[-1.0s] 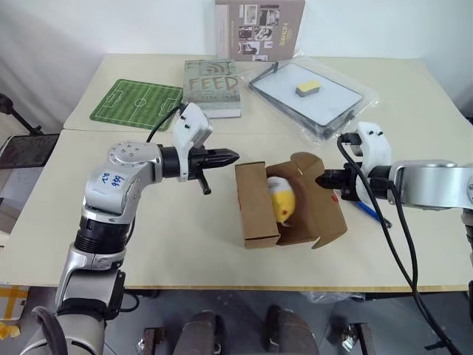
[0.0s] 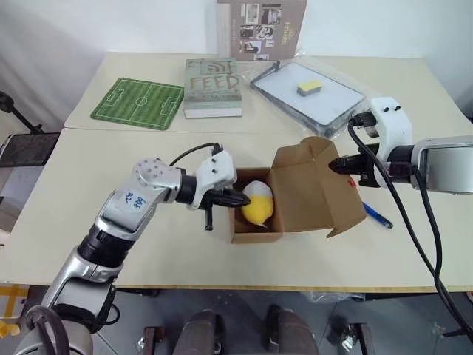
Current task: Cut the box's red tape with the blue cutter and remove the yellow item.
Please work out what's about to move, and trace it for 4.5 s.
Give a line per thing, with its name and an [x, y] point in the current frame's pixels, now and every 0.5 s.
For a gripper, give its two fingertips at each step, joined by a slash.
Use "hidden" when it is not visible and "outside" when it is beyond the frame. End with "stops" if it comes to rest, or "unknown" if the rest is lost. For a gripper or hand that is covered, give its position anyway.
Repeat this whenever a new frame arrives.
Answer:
brown cardboard box: [292, 195] [288, 207] [288, 202] [285, 201] [286, 205] [288, 210] [292, 216] stops
yellow and white plush toy: [257, 203] [260, 206] [257, 202] [252, 196] [255, 194] [251, 181] [239, 148] [180, 171] [179, 188] [179, 186]
left gripper: [251, 201]/[249, 199] [245, 207]/[243, 203] [247, 208]/[243, 194] [250, 209]/[240, 179] [258, 205]/[249, 182] [255, 186]/[248, 172] [241, 149]/[236, 142] [183, 170]/[177, 166] [166, 175]/[139, 158] [179, 200]/[156, 175]
right gripper: [328, 166]/[330, 163] [321, 193]/[322, 191] [314, 182]/[321, 178] [332, 169]/[360, 152] [323, 179]/[347, 151] [322, 185]/[342, 152] [322, 188]/[340, 153] [324, 180]/[340, 145] [326, 186]/[338, 151] [353, 203]/[362, 166]

